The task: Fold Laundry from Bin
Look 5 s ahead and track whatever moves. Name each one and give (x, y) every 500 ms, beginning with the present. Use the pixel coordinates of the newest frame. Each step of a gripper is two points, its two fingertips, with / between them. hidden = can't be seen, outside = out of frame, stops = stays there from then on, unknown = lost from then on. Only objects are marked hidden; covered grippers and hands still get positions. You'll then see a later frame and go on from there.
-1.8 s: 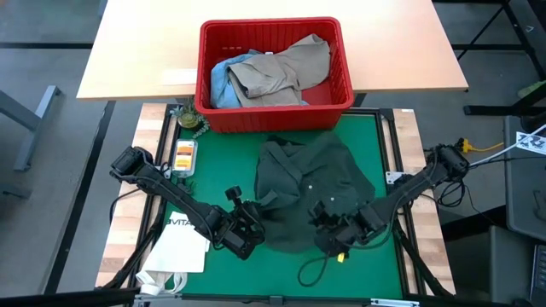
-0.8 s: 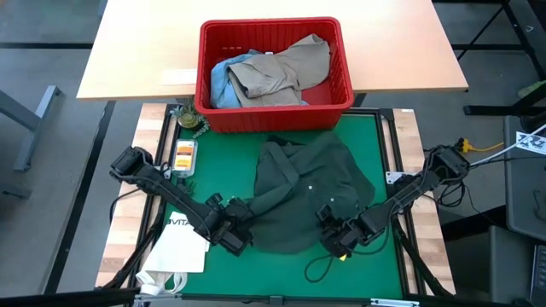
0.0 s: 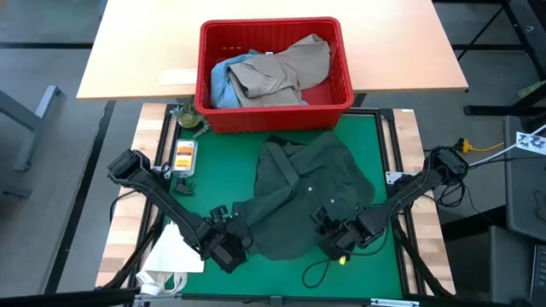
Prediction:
dark green button-up shirt: (304, 199) (304, 194) (304, 190) (305, 187) stops
left gripper: (236, 212)/(240, 214) (241, 213)/(248, 214) (245, 213)/(256, 213) (250, 211)/(264, 213) (255, 207)/(268, 212) (258, 208)/(265, 212) (261, 208)/(264, 209) (264, 204)/(267, 206) stops
right gripper: (314, 228)/(317, 225) (308, 211)/(310, 208) (301, 194)/(303, 191) (298, 184)/(299, 181) (298, 184)/(299, 181) (297, 186)/(299, 179) (300, 194)/(305, 183) (310, 209)/(320, 200) (317, 216)/(328, 211) (320, 218)/(333, 218) (313, 214)/(326, 214)

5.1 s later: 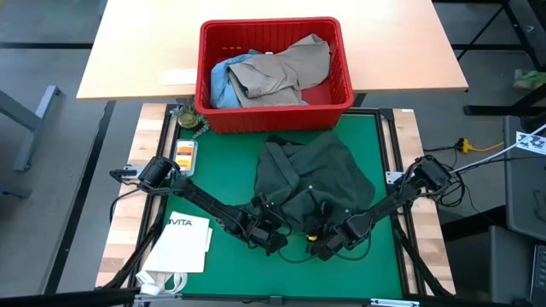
dark green button-up shirt: (308, 185) (308, 185) (308, 185) (308, 185) (307, 189) (308, 198) (309, 205) (311, 207) (311, 207) (309, 209) (306, 214)
left gripper: (264, 204)/(267, 206) (264, 204)/(267, 206) (264, 204)/(267, 206) (264, 204)/(267, 206) (264, 209)/(266, 211) (273, 227)/(275, 228) (277, 238)/(280, 240) (268, 235)/(276, 237) (257, 230)/(270, 233) (255, 235)/(260, 236) (246, 245)/(249, 247)
right gripper: (311, 213)/(325, 213) (311, 212)/(324, 212) (311, 211)/(322, 211) (315, 211)/(318, 211) (325, 213)/(328, 213) (329, 222)/(332, 221) (335, 238)/(338, 236) (339, 249)/(342, 248) (339, 251)/(341, 249) (339, 245)/(341, 243) (339, 236)/(341, 235)

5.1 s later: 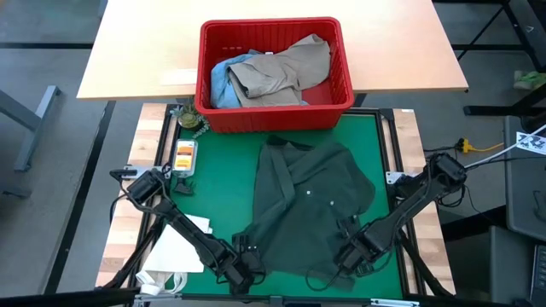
left gripper: (244, 247)/(247, 249) (237, 258)/(241, 260) (239, 261)/(243, 262) (239, 258)/(247, 260) (238, 255)/(252, 258) (237, 258)/(251, 261) stops
right gripper: (339, 235)/(341, 233) (348, 221)/(351, 219) (342, 204)/(344, 202) (344, 229)/(347, 227) (348, 265)/(352, 263) (343, 273)/(353, 269) (341, 275)/(352, 271) (340, 272)/(352, 268) (343, 272)/(350, 269) (345, 270)/(349, 269) (349, 266)/(353, 265)

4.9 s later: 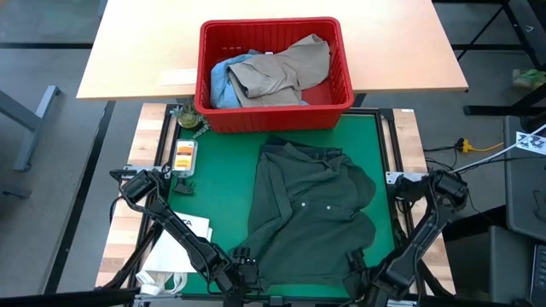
right gripper: (349, 267)/(352, 265) (350, 264)/(353, 263) (351, 264)/(354, 262) (355, 265)/(358, 263) (358, 266)/(361, 264) (355, 274)/(358, 273) (353, 280)/(357, 278) (353, 277)/(356, 275) stops

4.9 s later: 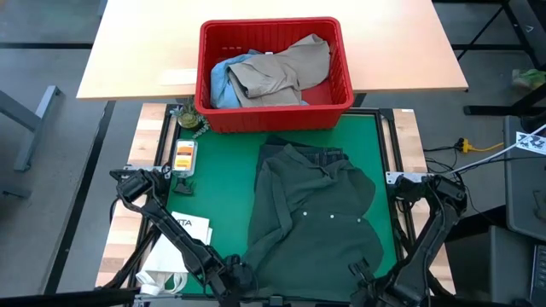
dark green button-up shirt: (311, 229) (310, 229) (310, 229) (309, 229) (307, 230) (305, 230) (303, 230) stops
left gripper: (236, 262)/(247, 266) (247, 246)/(255, 250) (258, 230)/(263, 233) (263, 218)/(266, 220) (248, 219)/(251, 221) (232, 220)/(235, 223) (221, 220)/(224, 223) (221, 216)/(229, 224) (225, 246)/(238, 251) (223, 263)/(237, 266) (221, 273)/(232, 275)

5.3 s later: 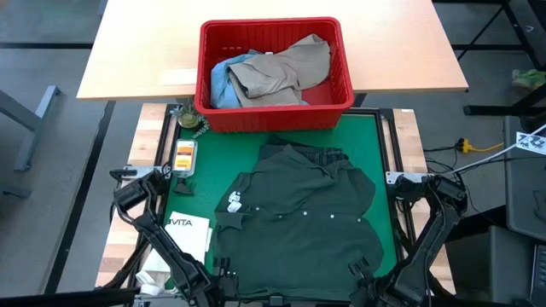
dark green button-up shirt: (299, 229) (299, 226) (301, 218) (303, 206) stops
left gripper: (224, 275)/(229, 277) (225, 268)/(227, 270) (228, 241)/(231, 243) (233, 205)/(235, 206) (234, 195)/(236, 196) (234, 194)/(236, 195) (232, 192)/(242, 196) (246, 182)/(256, 189) (277, 144)/(282, 157) (280, 141)/(282, 153) (287, 147)/(288, 158)
right gripper: (352, 275)/(356, 274) (354, 275)/(357, 273) (361, 261)/(364, 260) (371, 239)/(375, 238) (366, 223)/(369, 221) (365, 220)/(369, 218) (359, 221)/(371, 217) (361, 212)/(373, 206) (352, 186)/(357, 173) (346, 172)/(348, 159) (339, 177)/(340, 165)

